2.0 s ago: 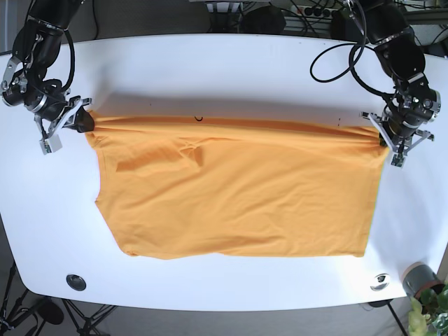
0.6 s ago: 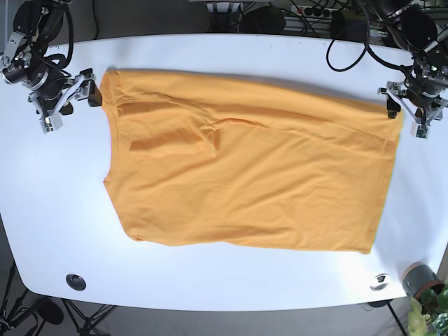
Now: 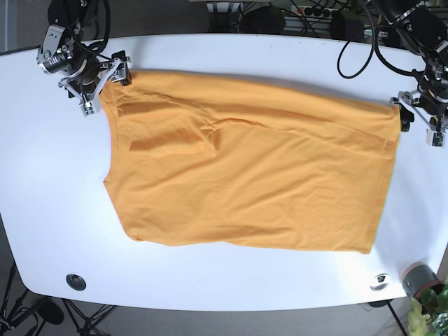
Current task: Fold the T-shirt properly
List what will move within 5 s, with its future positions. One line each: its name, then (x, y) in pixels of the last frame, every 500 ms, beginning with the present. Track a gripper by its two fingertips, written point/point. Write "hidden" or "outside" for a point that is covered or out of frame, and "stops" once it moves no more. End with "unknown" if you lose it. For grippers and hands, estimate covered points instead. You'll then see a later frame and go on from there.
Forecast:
orange T-shirt: (245, 164) (245, 164) (244, 163) (244, 162) (242, 162) (244, 145) (244, 135) (244, 127) stops
robot's left gripper: (428, 135)/(406, 132) (439, 142)/(417, 139) (422, 136)/(400, 132) (406, 125)/(386, 121) (389, 123)/(384, 122) (391, 90)/(389, 89) (386, 65)/(384, 64) (395, 73)/(377, 68) (407, 95)/(388, 87) (419, 153)/(399, 148) (412, 194)/(393, 190)
robot's right gripper: (127, 84)/(100, 91) (126, 91)/(106, 95) (117, 91)/(116, 92) (115, 91)/(113, 91) (113, 91)/(112, 91) (104, 79)/(103, 79) (99, 69)/(98, 69) (101, 70)/(74, 77) (101, 89)/(73, 97) (105, 131)/(76, 139) (103, 179)/(75, 185)

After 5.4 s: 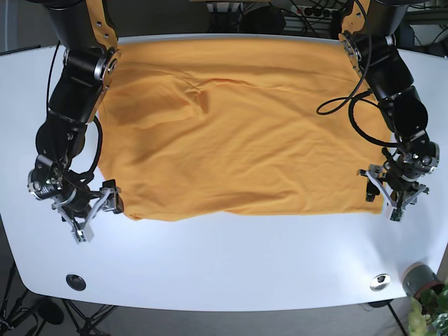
robot's left gripper: (388, 206)/(370, 201) (392, 208)/(373, 205) (392, 202)/(374, 199) (393, 202)/(375, 199) (400, 204)/(375, 203) (404, 208)/(379, 214) (392, 201)/(368, 208) (382, 201)/(363, 206) (372, 203)/(371, 203) (371, 214)/(371, 214) (384, 204)/(383, 204)
robot's right gripper: (121, 212)/(95, 217) (141, 218)/(117, 220) (126, 206)/(103, 205) (146, 209)/(123, 208) (136, 206)/(132, 206) (135, 206)/(133, 206) (136, 206)/(134, 206) (135, 206)/(133, 206) (134, 205)/(132, 205) (120, 216)/(118, 217) (100, 206)/(98, 206)

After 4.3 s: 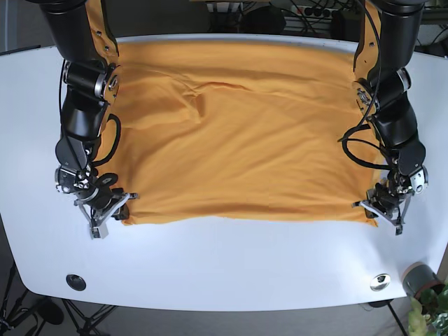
orange T-shirt: (242, 130) (240, 133) (239, 121) (238, 106) (237, 98) (237, 93) (237, 90) (237, 90) (238, 89) (241, 96) (239, 114)
robot's left gripper: (371, 215)/(371, 215) (378, 210)/(377, 210) (386, 186)/(385, 186) (386, 142)/(385, 142) (393, 119)/(392, 119) (392, 102)/(391, 101) (403, 107)/(387, 102) (400, 134)/(377, 125) (376, 100)/(368, 97) (376, 100)/(373, 99) (369, 116)/(366, 115)
robot's right gripper: (126, 213)/(124, 213) (109, 214)/(107, 214) (91, 189)/(89, 190) (101, 146)/(99, 147) (101, 110)/(99, 110) (104, 103)/(102, 104) (104, 92)/(77, 97) (124, 108)/(92, 114) (139, 101)/(130, 104) (140, 105)/(132, 107) (136, 123)/(127, 125)

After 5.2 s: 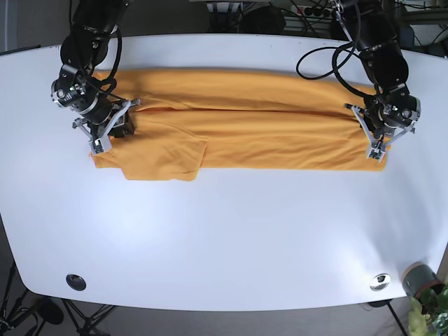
robot's right gripper: (129, 132)/(120, 134) (128, 166)/(99, 173) (139, 183)/(114, 186) (141, 179)/(123, 181) (132, 181)/(131, 181) (133, 182)/(125, 183) (141, 181)/(117, 185) (146, 175)/(126, 176) (134, 178)/(133, 178) (128, 160)/(127, 160) (120, 133)/(119, 133)

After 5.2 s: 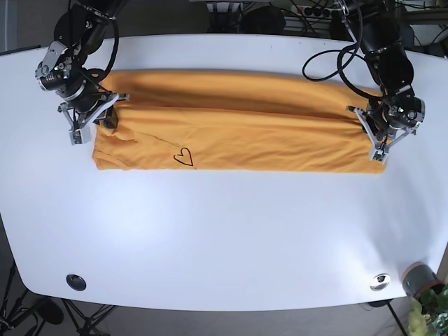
orange T-shirt: (235, 121) (234, 121) (234, 121) (233, 127) (232, 134) (231, 139) (231, 140) (232, 140) (232, 139) (221, 140) (198, 142)
robot's left gripper: (365, 118)/(361, 117) (365, 118)/(362, 117) (364, 119)/(361, 117) (364, 119)/(361, 118) (367, 125)/(358, 122) (391, 142)/(369, 140) (397, 127)/(380, 131) (382, 134)/(366, 136) (368, 133)/(367, 133) (340, 153)/(338, 152) (276, 154)/(274, 153)
robot's right gripper: (114, 125)/(113, 125) (111, 112)/(84, 110) (145, 117)/(123, 123) (152, 118)/(142, 120) (149, 140)/(139, 142) stops

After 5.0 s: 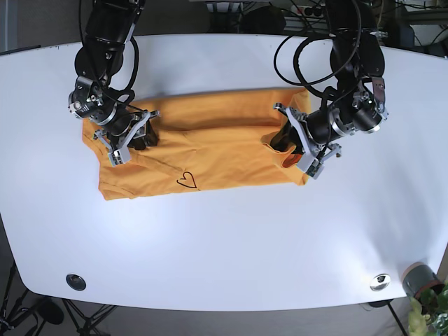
robot's left gripper: (276, 154)/(274, 153) (253, 147)/(251, 146) (251, 151)/(236, 142) (207, 155)/(192, 138) (269, 154)/(265, 151) (292, 148)/(289, 147) (264, 131)/(262, 130) (234, 112)/(232, 110) (224, 120)/(223, 119) (261, 133)/(259, 131) (262, 134)/(260, 133)

